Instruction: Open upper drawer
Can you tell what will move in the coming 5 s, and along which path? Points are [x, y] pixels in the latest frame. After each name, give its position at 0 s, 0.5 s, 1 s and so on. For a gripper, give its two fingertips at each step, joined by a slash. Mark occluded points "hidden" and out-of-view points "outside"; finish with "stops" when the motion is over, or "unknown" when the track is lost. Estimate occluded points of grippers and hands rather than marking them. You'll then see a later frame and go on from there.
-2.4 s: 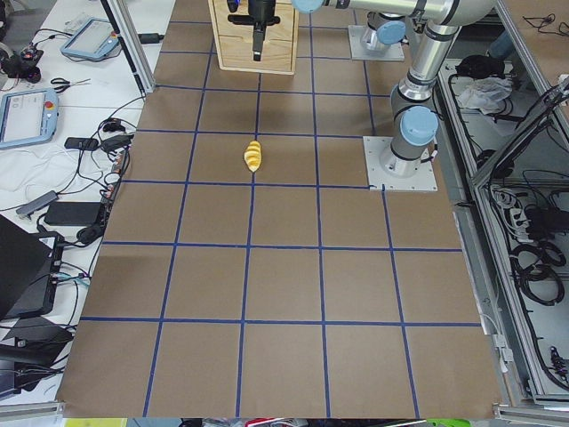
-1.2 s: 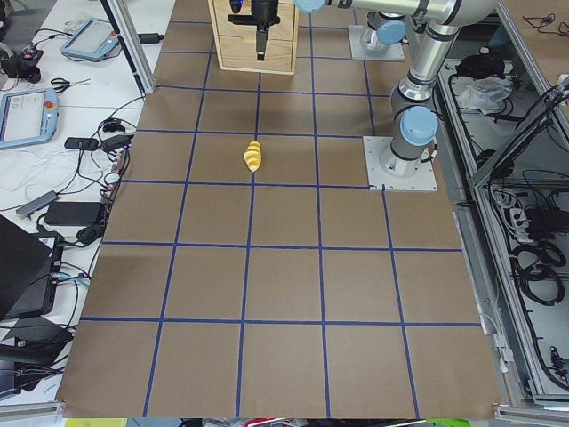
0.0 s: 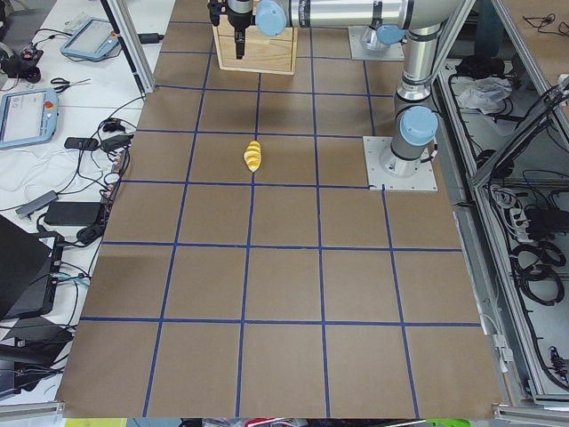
black gripper: [239, 59]/[240, 54] [237, 49]/[238, 45] [241, 43]/[242, 39] [243, 41]/[244, 38] [245, 41]/[245, 37] [247, 41]/[247, 38] [248, 42]/[249, 38] [249, 44]/[250, 41] [248, 48]/[248, 45] [246, 52]/[247, 48] [245, 56]/[245, 52]

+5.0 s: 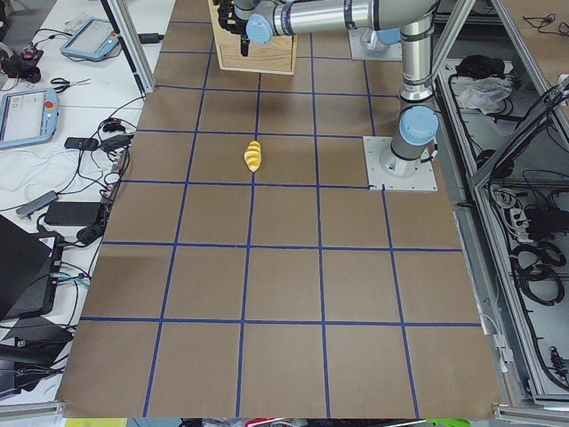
wooden drawer with black handle: [253, 24] [252, 30] [251, 36] [250, 39] [250, 41] [249, 43] stops
black gripper: [244, 56]/[244, 52] [240, 66]/[240, 62] [236, 75]/[236, 71] [235, 80]/[235, 77] [234, 83]/[234, 80] [235, 81]/[235, 77] [236, 79]/[236, 75] [241, 73]/[241, 70] [249, 65]/[249, 61] [257, 58]/[257, 53] [257, 59]/[258, 55]

